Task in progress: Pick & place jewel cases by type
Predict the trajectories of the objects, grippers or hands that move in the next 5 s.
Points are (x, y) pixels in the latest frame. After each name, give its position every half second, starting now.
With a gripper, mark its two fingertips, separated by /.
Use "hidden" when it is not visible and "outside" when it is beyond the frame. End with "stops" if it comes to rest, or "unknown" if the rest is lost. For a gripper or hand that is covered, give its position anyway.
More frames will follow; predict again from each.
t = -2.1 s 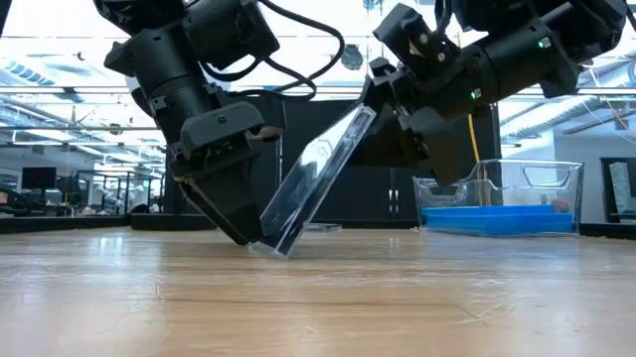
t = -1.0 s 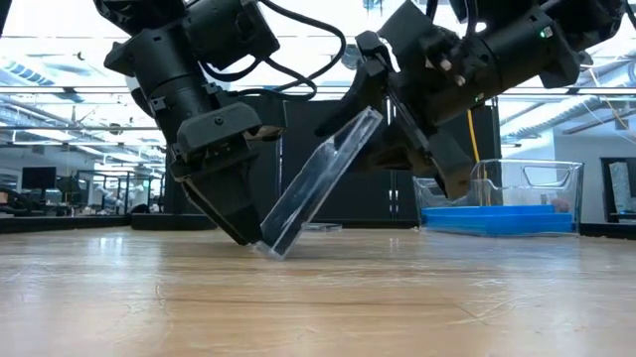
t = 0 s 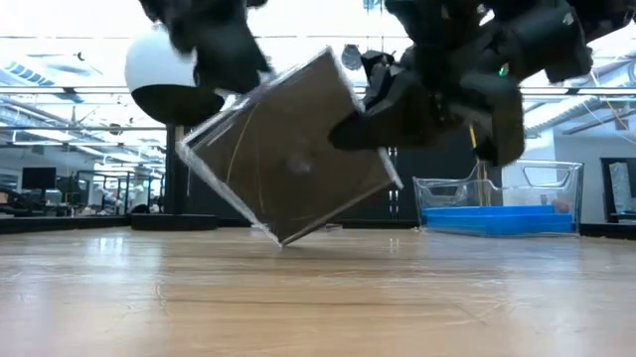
clear jewel case with dark tray: (293, 152) (304, 43) hidden hidden hidden hidden hidden hidden hidden hidden hidden
left gripper: (248, 91)/(264, 83) (206, 41)/(219, 38) (192, 18)/(200, 16) (191, 4)/(197, 1) outside outside outside outside outside (224, 101)/(232, 97) (256, 166)/(271, 162)
right gripper: (332, 142)/(329, 133) (326, 41)/(323, 38) outside outside outside outside outside outside outside (219, 140)/(214, 120) (371, 103)/(376, 87)

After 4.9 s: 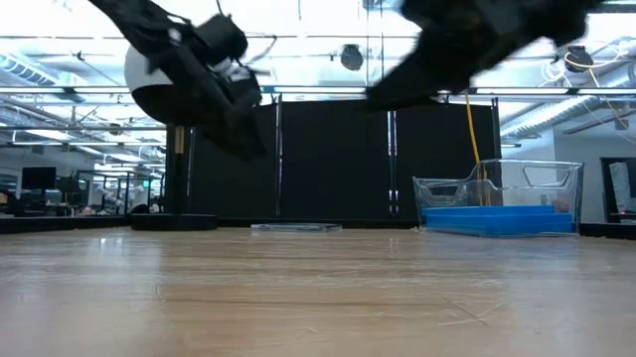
left gripper: (249, 159)/(263, 154) (283, 198)/(303, 195) (282, 217)/(306, 215) (277, 228)/(299, 223) (281, 233)/(299, 226) (314, 206)/(322, 204) (329, 170)/(335, 168) (328, 176)/(334, 174) (327, 183)/(333, 180) (315, 194)/(321, 192) (289, 219)/(296, 218)
right gripper: (362, 107)/(366, 91) (411, 86)/(418, 72) (421, 87)/(429, 73) (419, 81)/(427, 67) (420, 79)/(429, 64) (423, 92)/(432, 79) (435, 80)/(448, 66) (446, 80)/(462, 66) (457, 80)/(476, 65) (463, 77)/(483, 62) (463, 75)/(483, 60)

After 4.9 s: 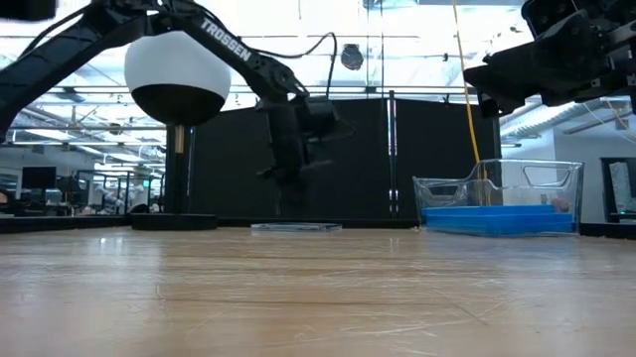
clear jewel case with dark tray: (296, 227) (290, 227) (285, 228) (284, 228) (284, 228) (277, 229) (293, 234) (323, 240) (329, 241) (329, 241) (340, 240)
left gripper: (291, 218)/(298, 217) (280, 223)/(286, 222) (290, 224)/(296, 223) (292, 219)/(298, 218) (282, 213)/(289, 212) (248, 226)/(254, 225) (265, 232)/(272, 231) (356, 201)/(363, 197) (357, 185)/(363, 180) (305, 145)/(311, 139) (269, 142)/(273, 136)
right gripper: (463, 74)/(483, 60) (463, 76)/(483, 62) (463, 78)/(483, 64) (463, 76)/(483, 62) (463, 79)/(483, 65) (464, 82)/(484, 67) (464, 82)/(484, 67) (456, 93)/(472, 79) (424, 132)/(429, 122) (361, 178)/(358, 170) (342, 220)/(336, 214)

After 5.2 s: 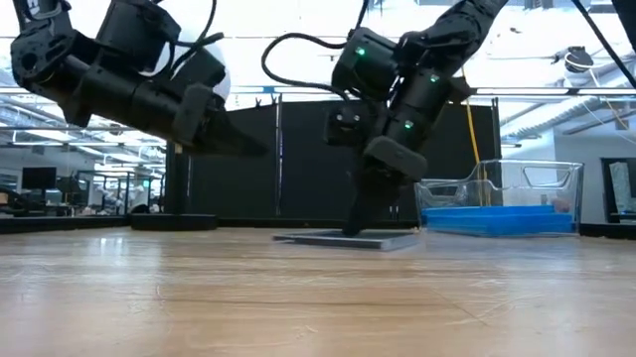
left gripper: (263, 155)/(267, 150) (250, 183)/(255, 178) (246, 188)/(251, 183) (237, 199)/(243, 195) (231, 205)/(237, 200) (213, 210)/(221, 205) (218, 239)/(228, 235) (244, 246)/(255, 241) (253, 245)/(262, 240) (251, 245)/(260, 240) (247, 246)/(257, 241)
right gripper: (351, 236)/(344, 232) (341, 172)/(335, 166) (422, 237)/(415, 233) (435, 239)/(427, 236) (432, 224)/(422, 222) (491, 258)/(482, 252) (460, 257)/(452, 250) (468, 246)/(440, 253) (486, 247)/(450, 250) (465, 248)/(432, 241) (419, 238)/(392, 222)

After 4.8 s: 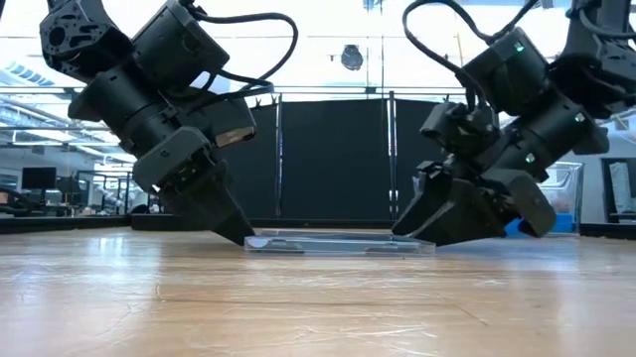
clear jewel case with dark tray: (338, 243) (340, 239) (346, 241) (345, 241) (334, 236) (328, 234) (317, 203) (283, 170) (284, 170) stops
right gripper: (419, 245)/(394, 232) (418, 227)/(390, 207) (425, 237)/(398, 220) (426, 242)/(400, 225) (421, 240)/(394, 219) (418, 243)/(390, 219) (413, 188)/(389, 165) (383, 145)/(355, 135) (376, 173)/(353, 166) (354, 173)/(344, 179) (318, 133)/(325, 159)

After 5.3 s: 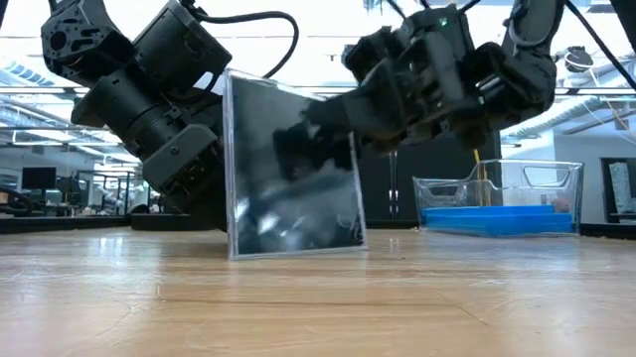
clear jewel case with dark tray: (295, 168) (333, 147) (263, 73) (194, 0) (0, 0) (0, 10) hidden (52, 32) (196, 134) (255, 111) (290, 72)
left gripper: (243, 244)/(254, 238) (248, 243)/(259, 238) (207, 124)/(215, 119) (165, 5)/(171, 0) (127, 16)/(133, 11) (125, 23)/(131, 18) (125, 23)/(131, 17) (134, 38)/(140, 32) (149, 32)/(155, 26) (159, 38)/(165, 32) (180, 49)/(186, 42)
right gripper: (303, 112)/(313, 145) (338, 60)/(349, 103) (273, 30)/(284, 52) (209, 0)/(219, 0) outside outside outside outside (202, 92)/(209, 90) (254, 71)/(261, 70) (289, 32)/(296, 36)

